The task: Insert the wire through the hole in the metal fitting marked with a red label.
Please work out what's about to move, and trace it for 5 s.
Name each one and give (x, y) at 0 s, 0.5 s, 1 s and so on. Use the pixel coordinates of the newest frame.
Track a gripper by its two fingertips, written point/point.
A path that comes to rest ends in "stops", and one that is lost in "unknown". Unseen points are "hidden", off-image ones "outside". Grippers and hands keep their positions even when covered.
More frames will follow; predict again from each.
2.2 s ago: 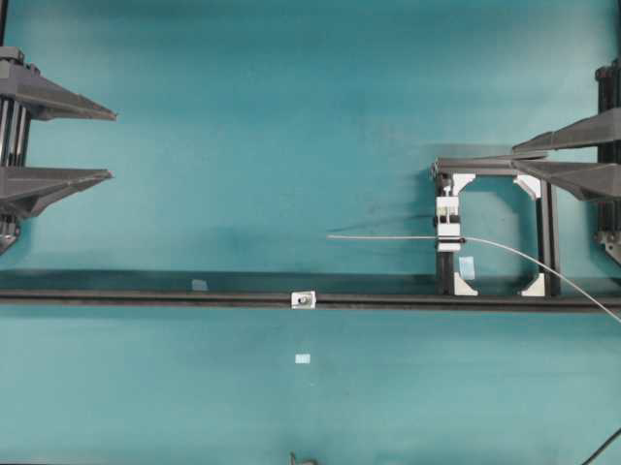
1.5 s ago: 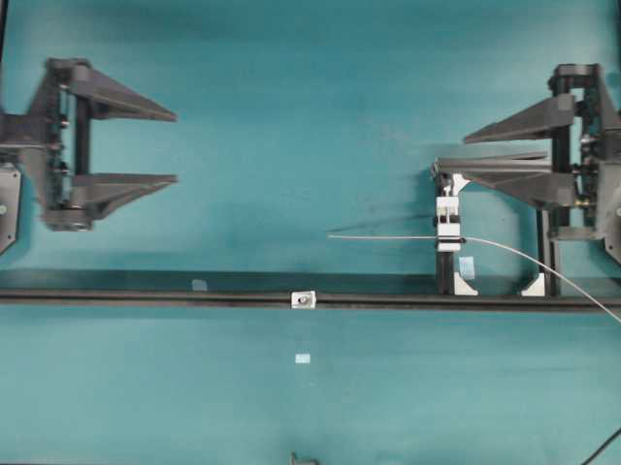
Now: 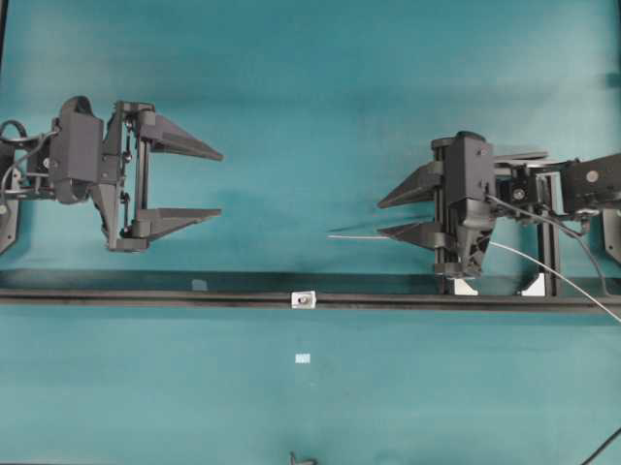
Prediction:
thin white wire: (483, 241) (483, 241) (483, 241) (483, 241) (483, 241) (484, 244) (484, 252) (484, 265) (478, 297) (473, 317) (475, 318)
robot's left gripper: (220, 157)/(219, 215) (219, 157)/(218, 215) (219, 157)/(218, 215) (219, 158)/(217, 215) (219, 158)/(217, 215) (219, 157)/(217, 215) (219, 157)/(218, 215) (216, 174)/(214, 230) (224, 224)/(216, 279) (225, 245)/(215, 298) (229, 253)/(218, 305)
robot's right gripper: (386, 234)/(389, 200) (381, 246)/(384, 214) (377, 250)/(382, 219) (379, 235)/(379, 233) (380, 237)/(380, 236) (387, 231)/(387, 230) (394, 223)/(394, 222) (396, 249)/(396, 249) (386, 291)/(386, 290) (380, 309)/(380, 308) (386, 307)/(386, 306)

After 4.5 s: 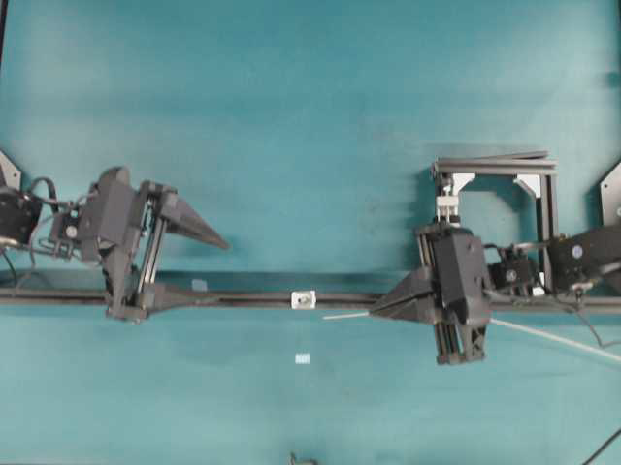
robot's left gripper: (225, 244)/(215, 297) (229, 253)/(218, 305) (227, 252)/(216, 304) (239, 256)/(227, 307) (240, 256)/(229, 307) (242, 256)/(231, 308) (243, 256)/(231, 308) (246, 255)/(235, 307) stops
robot's right gripper: (380, 309)/(380, 308) (385, 307)/(385, 306) (389, 300)/(389, 300) (389, 302)/(390, 302) (389, 301)/(389, 300) (385, 303)/(385, 303) (386, 308)/(386, 308) (382, 307)/(382, 306) (373, 300)/(373, 300) stops

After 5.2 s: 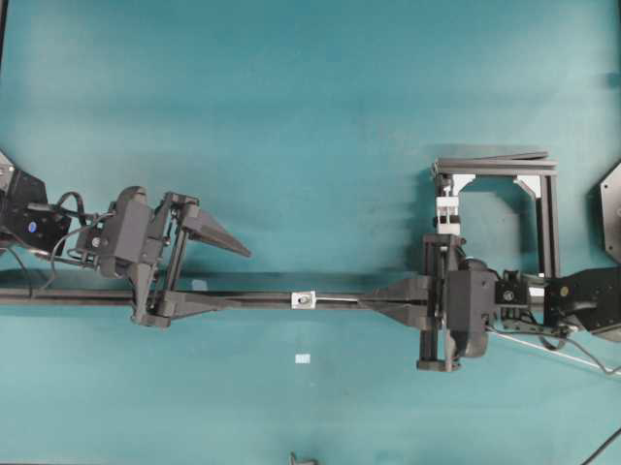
thin white wire: (468, 325) (463, 324) (457, 324) (453, 325) (451, 326) (450, 326) (450, 326) (450, 326) (450, 326) (445, 328) (436, 330)
robot's left gripper: (247, 251)/(236, 303) (247, 251)/(237, 303) (252, 253)/(242, 305) (255, 254)/(244, 306) (270, 256)/(260, 307) (286, 260)/(278, 308) (288, 273)/(283, 302) (286, 292)/(285, 298) (285, 295)/(285, 296) (285, 296)/(285, 296) (271, 294)/(271, 294)
robot's right gripper: (368, 298)/(369, 297) (359, 294)/(359, 293) (348, 296)/(348, 296) (338, 296)/(338, 295) (330, 297)/(330, 297) (330, 297)/(330, 296) (330, 297)/(330, 296) (330, 297)/(330, 296) (330, 297)/(330, 296) (331, 300)/(331, 298) (333, 332)/(335, 272)

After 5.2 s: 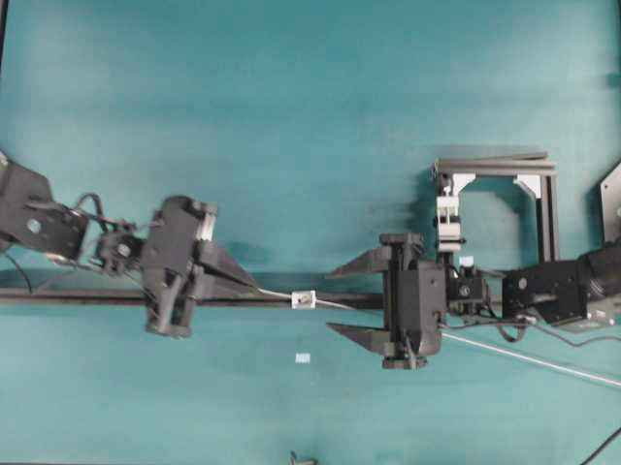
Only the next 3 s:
thin white wire: (433, 331) (419, 327) (414, 326) stops
robot's left gripper: (252, 288)/(252, 288) (201, 275)/(201, 275) (210, 279)/(210, 280) (215, 254)/(204, 305) (218, 244)/(208, 299) (220, 233)/(211, 288) (222, 221)/(216, 275)
robot's right gripper: (333, 332)/(336, 272) (335, 331)/(337, 272) (335, 331)/(337, 272) (335, 331)/(337, 272) (335, 331)/(337, 272) (355, 306)/(359, 246) (365, 295)/(369, 235)

